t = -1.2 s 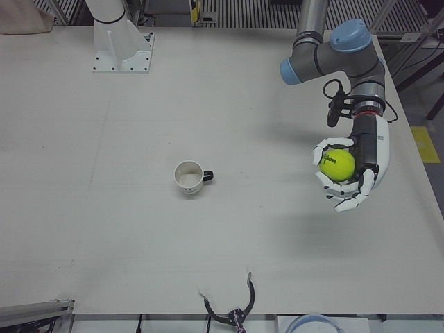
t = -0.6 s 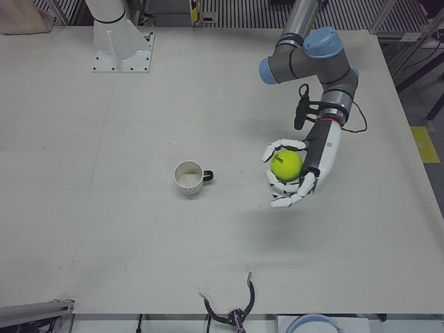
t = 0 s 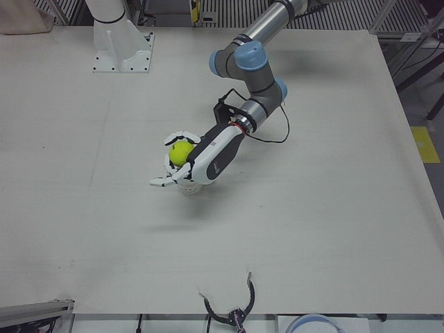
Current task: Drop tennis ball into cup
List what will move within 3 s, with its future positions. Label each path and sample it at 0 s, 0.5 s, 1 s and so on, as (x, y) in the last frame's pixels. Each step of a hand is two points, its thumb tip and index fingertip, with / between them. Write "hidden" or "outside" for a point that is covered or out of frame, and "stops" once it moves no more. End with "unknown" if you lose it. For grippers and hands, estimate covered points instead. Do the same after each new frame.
yellow tennis ball: (182, 154) (178, 159) (175, 164) (181, 170) (187, 176) (189, 179) (189, 180)
white robot hand: (165, 144)/(150, 183) (161, 147)/(147, 188) (157, 150)/(145, 192) (160, 147)/(148, 194) (162, 144)/(152, 195) (208, 147)/(215, 211) (267, 153)/(298, 232)

